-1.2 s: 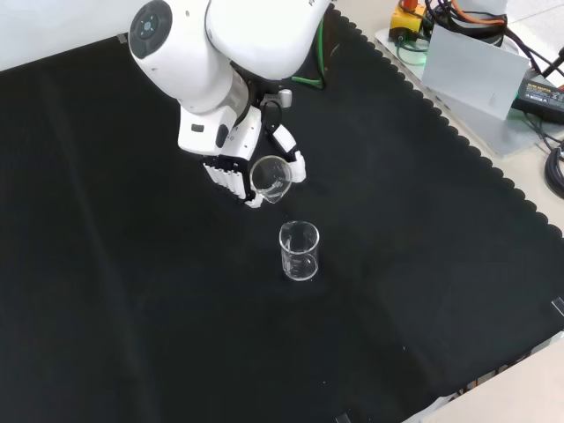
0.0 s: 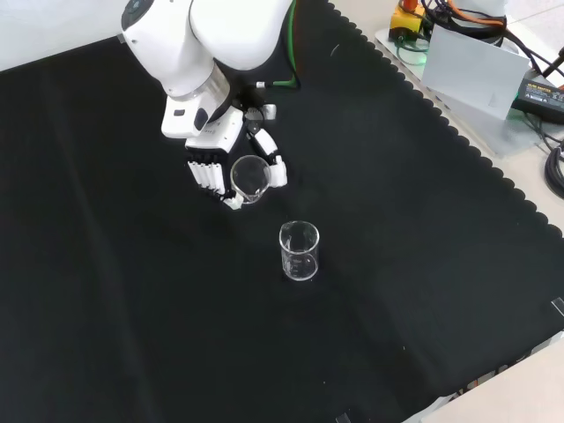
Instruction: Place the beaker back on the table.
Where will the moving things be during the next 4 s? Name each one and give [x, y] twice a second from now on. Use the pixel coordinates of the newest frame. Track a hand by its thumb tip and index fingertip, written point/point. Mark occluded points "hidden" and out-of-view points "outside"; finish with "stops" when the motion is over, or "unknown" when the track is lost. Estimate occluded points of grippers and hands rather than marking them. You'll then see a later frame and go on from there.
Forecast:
clear glass beaker: [250, 179] [243, 191] [239, 204] [237, 212] [238, 215] [240, 216] [240, 216] [234, 219] [231, 220]
five-fingered robot hand: [278, 183]/[239, 206] [271, 194]/[232, 217] [266, 205]/[228, 228] [264, 213]/[226, 236] [265, 216]/[228, 238] [266, 218]/[231, 238] [265, 218]/[232, 237] [262, 214]/[223, 237] [263, 208]/[221, 232]

